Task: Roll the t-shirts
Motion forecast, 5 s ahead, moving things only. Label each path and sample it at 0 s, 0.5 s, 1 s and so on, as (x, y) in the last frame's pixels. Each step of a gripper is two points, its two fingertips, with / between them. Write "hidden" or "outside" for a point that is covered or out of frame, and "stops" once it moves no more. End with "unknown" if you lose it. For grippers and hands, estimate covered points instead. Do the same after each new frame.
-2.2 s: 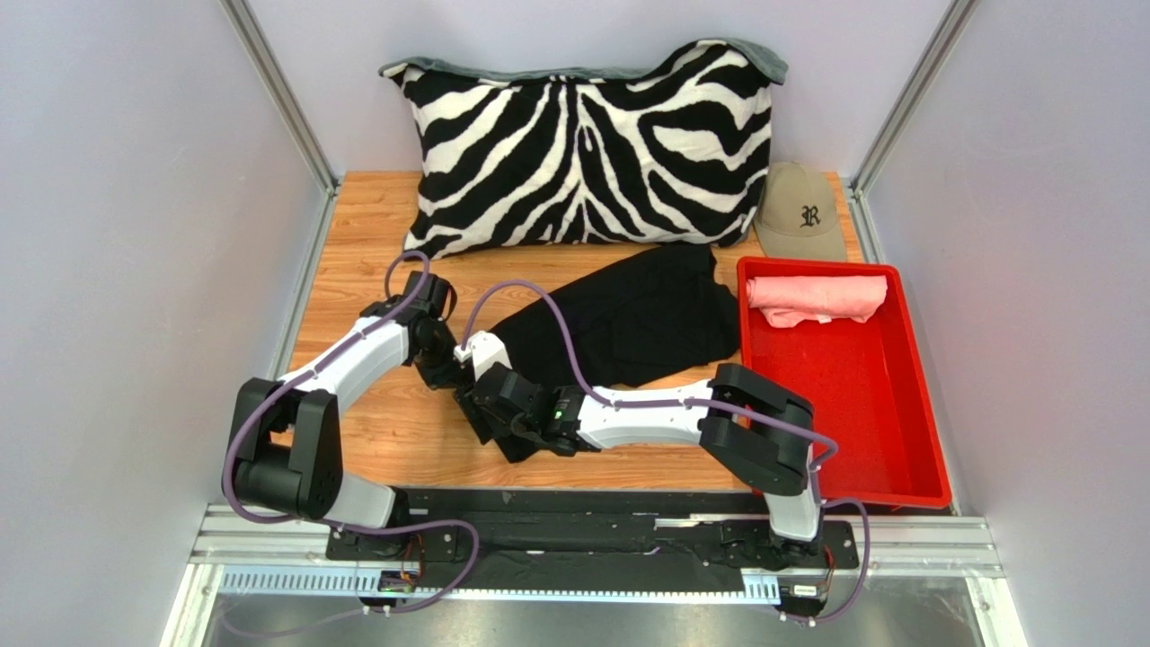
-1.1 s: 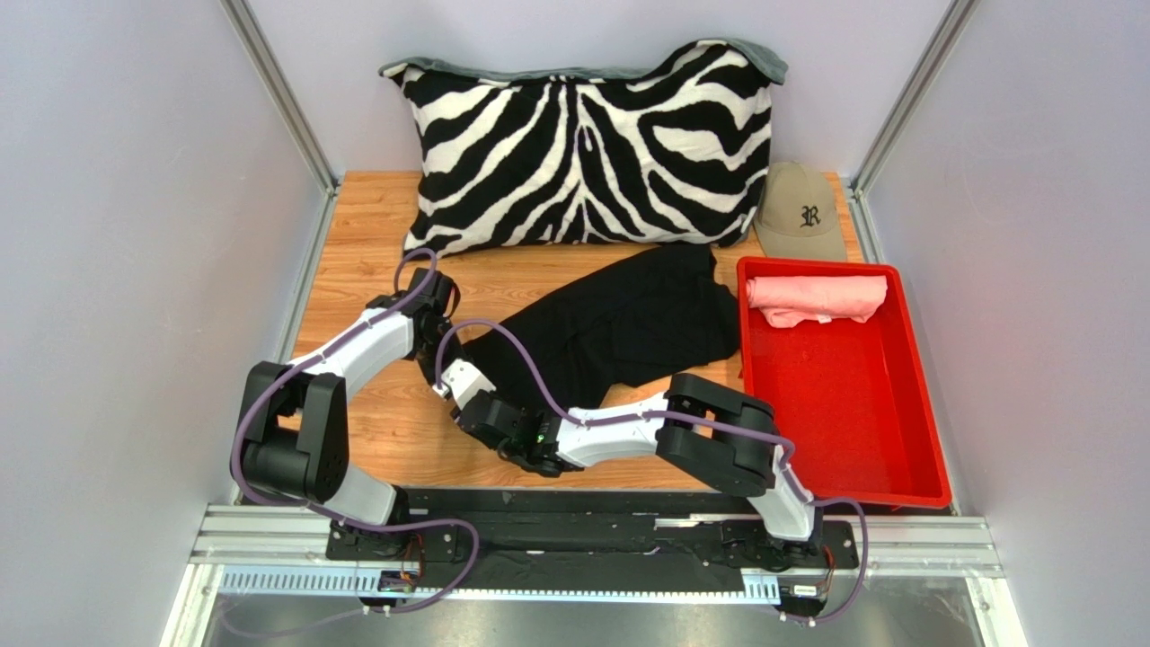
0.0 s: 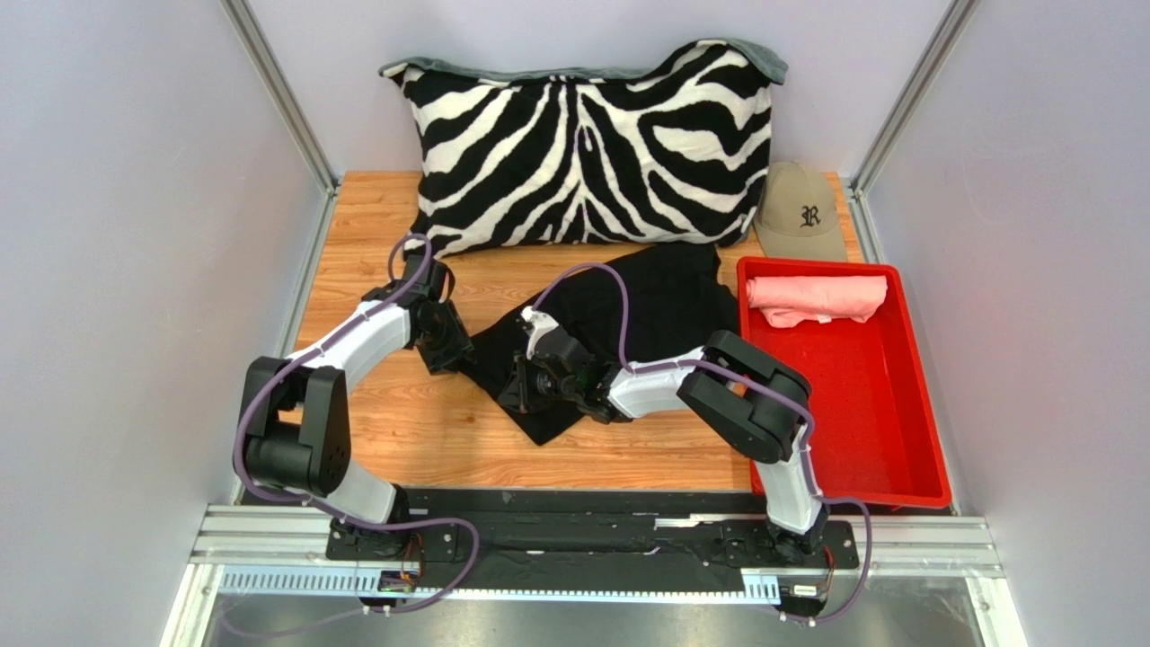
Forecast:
left gripper: (451, 372)/(469, 361) (449, 372)/(469, 361) (449, 379)/(472, 361) (454, 374)/(466, 365) (450, 377)/(462, 368) (446, 377)/(459, 368) (446, 377)/(458, 368) (449, 369)/(467, 359) (458, 361)/(473, 352) (471, 358)/(480, 351) (473, 359)/(482, 352)
right gripper: (521, 412)/(507, 394) (521, 412)/(507, 394) (525, 413)/(508, 395) (522, 416)/(506, 397) (505, 431)/(490, 409) (490, 430)/(471, 397) (494, 428)/(473, 395) (512, 406)/(492, 385) (526, 393)/(504, 380) stops

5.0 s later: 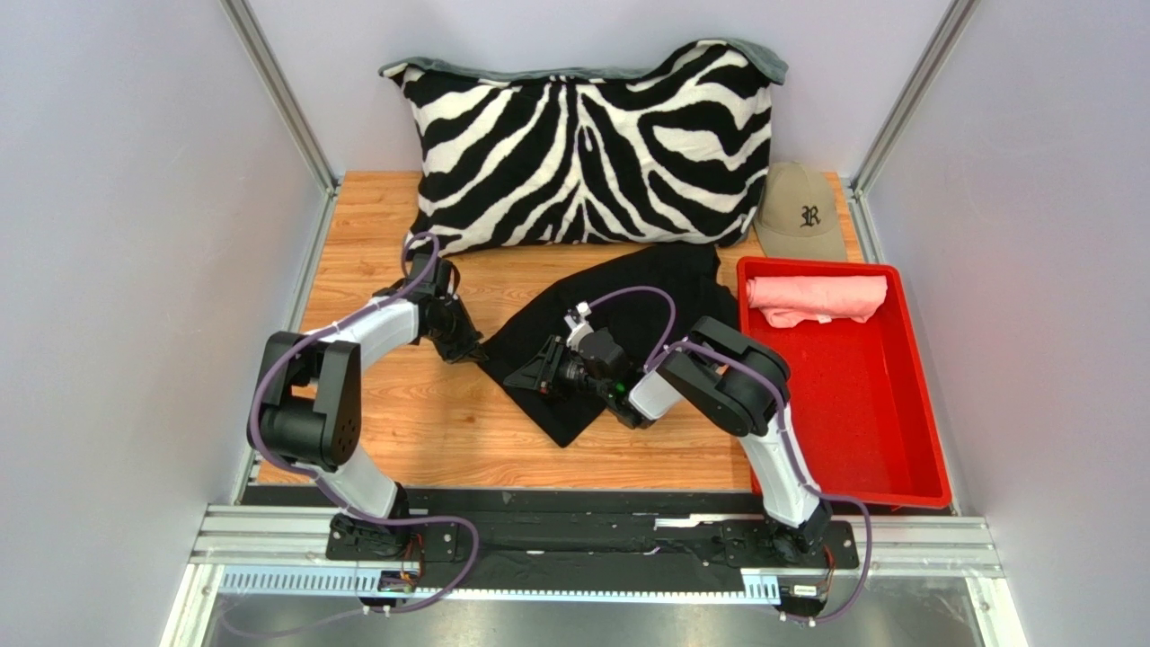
right gripper: (530, 392)/(507, 381) (544, 402)/(521, 390) (564, 420)/(543, 408) (576, 434)/(557, 423) (573, 438)/(557, 423) (568, 433)/(553, 410) (525, 435)/(499, 405) (500, 433)/(468, 406) stops

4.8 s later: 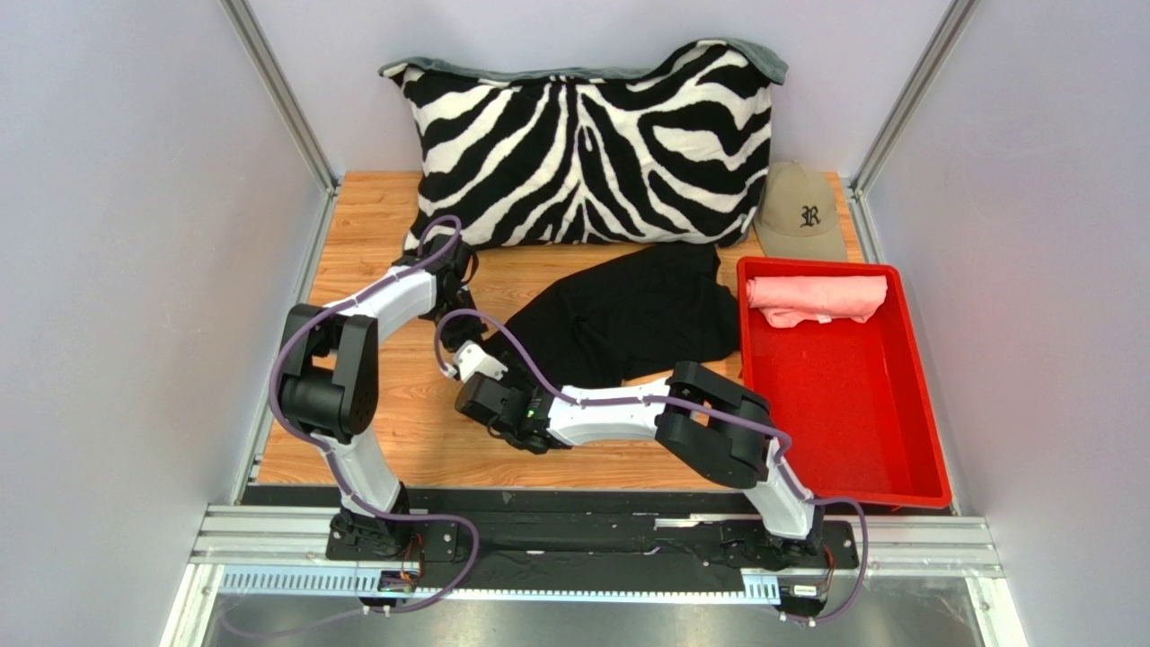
left gripper: (467, 354)/(480, 347) (467, 354)/(480, 347) (467, 354)/(480, 347) (467, 354)/(480, 347) (467, 354)/(480, 347) (467, 353)/(480, 346) (466, 350)/(480, 343) (462, 341)/(478, 332) (466, 331)/(485, 322) (484, 338)/(501, 328) (499, 344)/(512, 335)
right gripper: (501, 431)/(473, 406) (502, 429)/(474, 404) (502, 430)/(473, 405) (495, 437)/(465, 412) (491, 439)/(461, 413) (494, 432)/(465, 406) (499, 421)/(470, 396) (510, 403)/(483, 372) (533, 380)/(513, 369) (547, 377)/(528, 368) (553, 377)/(534, 368)

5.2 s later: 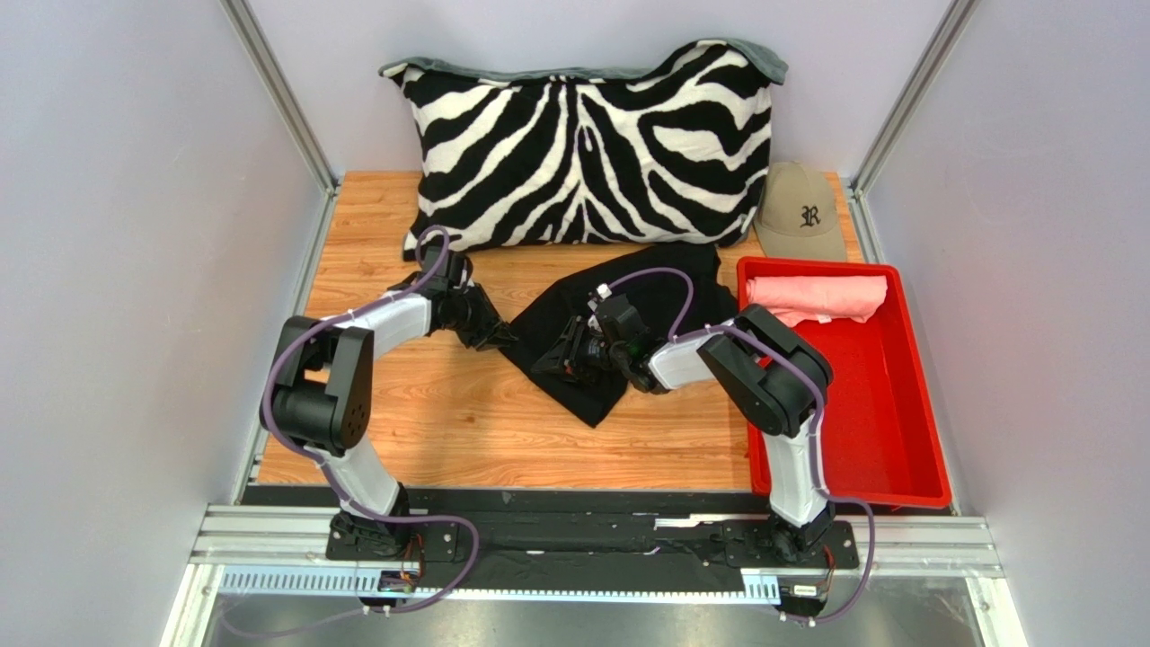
left gripper: (503, 345)/(514, 338) (501, 342)/(512, 334) (501, 342)/(512, 335) (501, 344)/(512, 336) (501, 345)/(512, 338) (500, 348)/(514, 339) (497, 357)/(516, 343) (500, 372)/(521, 353) (500, 374)/(517, 356) (501, 372)/(514, 361) (496, 376)/(507, 367)
right gripper: (553, 377)/(534, 368) (562, 374)/(543, 367) (583, 388)/(561, 382) (593, 405)/(573, 399) (595, 417)/(575, 411) (593, 423)/(575, 418) (589, 426)/(571, 421) (589, 426)/(571, 420) (587, 426)/(569, 419) (586, 426)/(568, 419) (581, 431)/(562, 425)

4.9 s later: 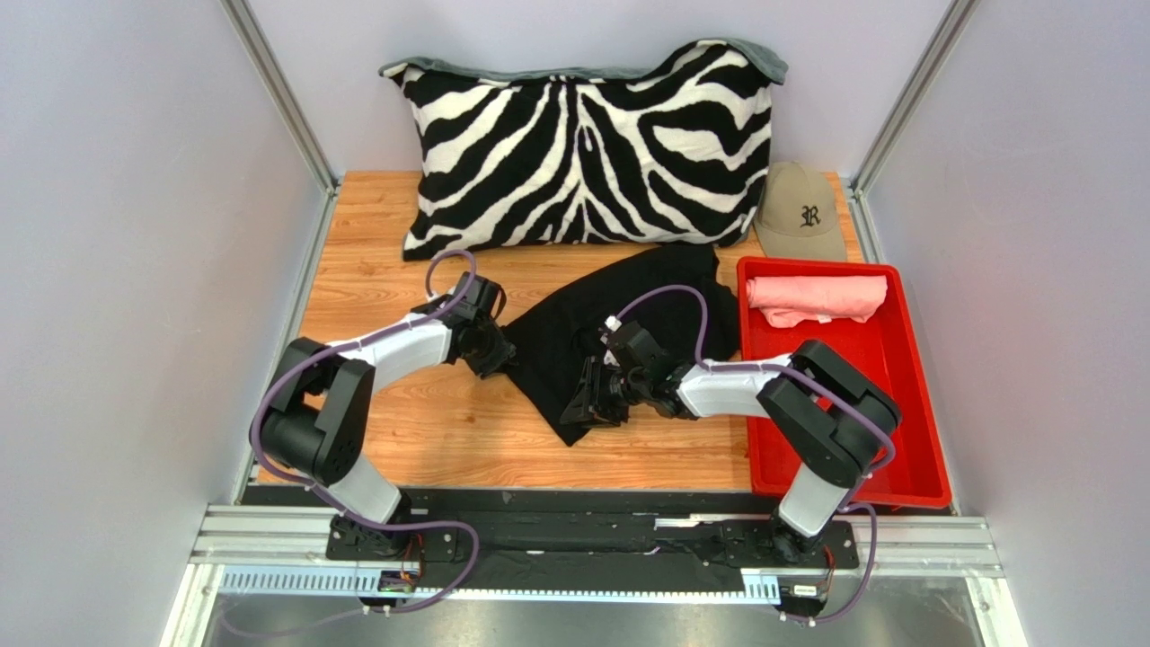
left gripper: (500, 374)/(510, 365) (485, 384)/(498, 374) stops
right gripper: (582, 426)/(562, 421) (579, 446)/(559, 440) (573, 449)/(548, 444) (573, 451)/(549, 445) (574, 457)/(552, 452) (573, 461)/(553, 454) (566, 459)/(546, 447) (561, 458)/(541, 445) (563, 460)/(545, 456) (573, 453)/(555, 453) (573, 455)/(554, 451)

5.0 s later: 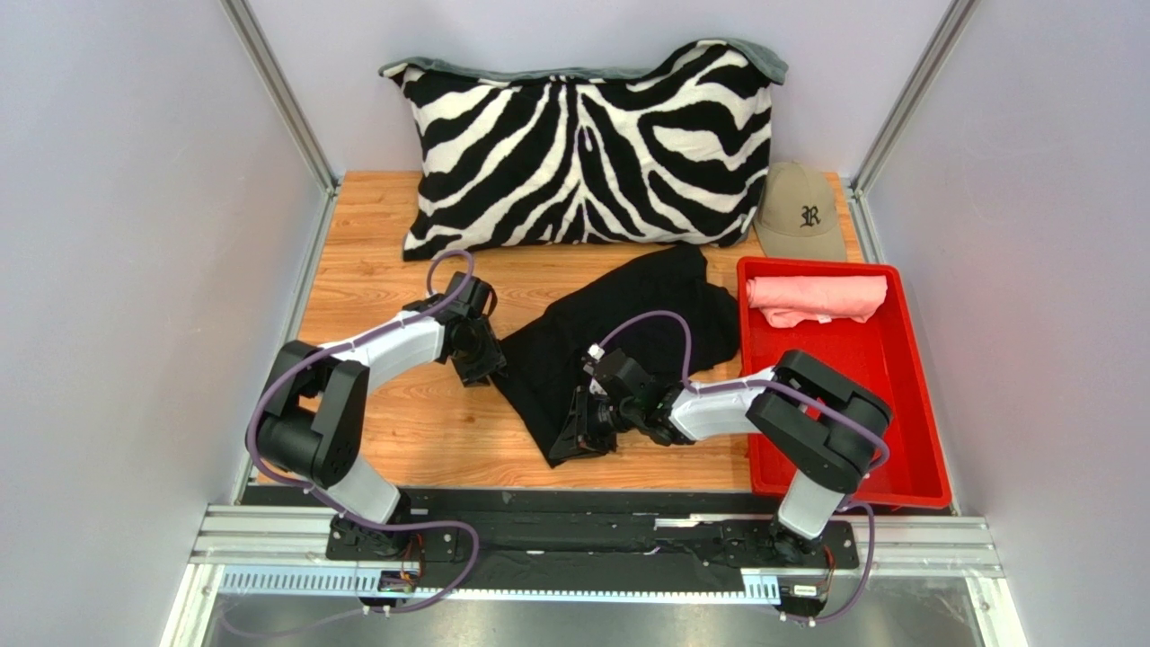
left gripper: (483, 385)/(500, 374) (482, 385)/(496, 376) (480, 385)/(494, 376) (480, 383)/(494, 374) (480, 383)/(494, 374) (480, 383)/(494, 374) (474, 377)/(494, 367) (480, 373)/(502, 356) (498, 371)/(521, 354) (505, 369)/(523, 356) (505, 365)/(516, 356)
right gripper: (573, 455)/(553, 451) (579, 455)/(559, 451) (529, 458)/(502, 435) (509, 460)/(477, 435) (501, 465)/(469, 441) (501, 468)/(469, 443) (525, 444)/(501, 414) (548, 415)/(527, 403) (556, 407)/(533, 403) stops

